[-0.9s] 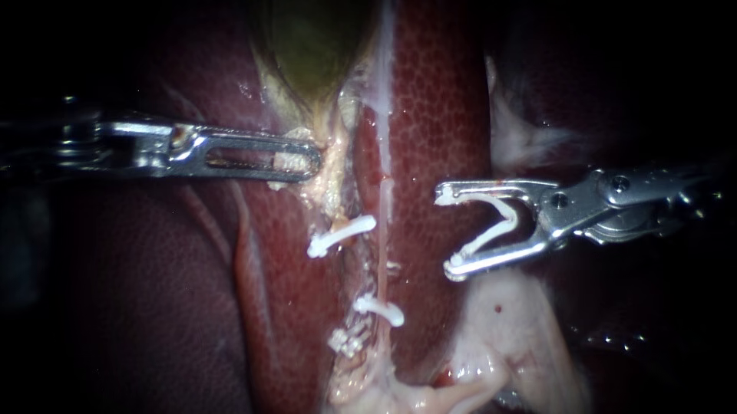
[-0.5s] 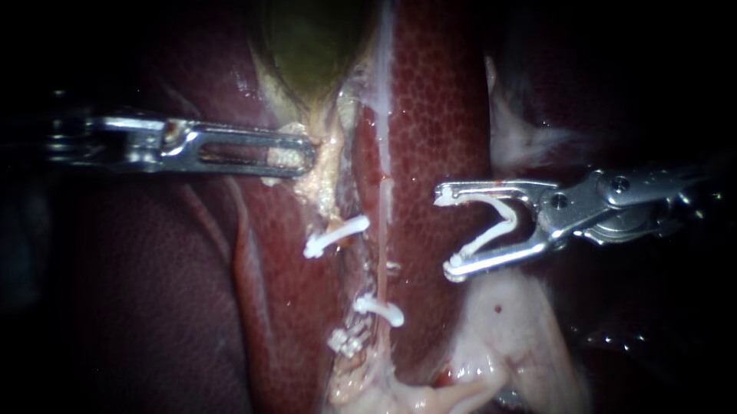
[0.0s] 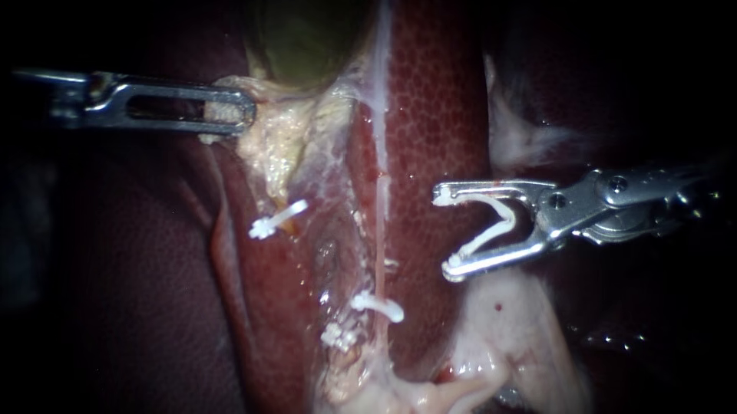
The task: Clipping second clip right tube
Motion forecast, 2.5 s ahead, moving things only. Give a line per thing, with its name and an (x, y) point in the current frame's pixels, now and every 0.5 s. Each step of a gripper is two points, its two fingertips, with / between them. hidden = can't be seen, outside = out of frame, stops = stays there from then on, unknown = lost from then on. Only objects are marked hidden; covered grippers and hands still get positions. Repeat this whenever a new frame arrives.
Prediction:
white surgical clip: (483, 225) (466, 239) (429, 263) (400, 279) (385, 287) (373, 291)
right gripper: (434, 190)/(444, 275) (421, 208)/(428, 285) (391, 237)/(397, 304) (366, 255)/(370, 316) (351, 270)/(354, 315) (342, 286)/(343, 308)

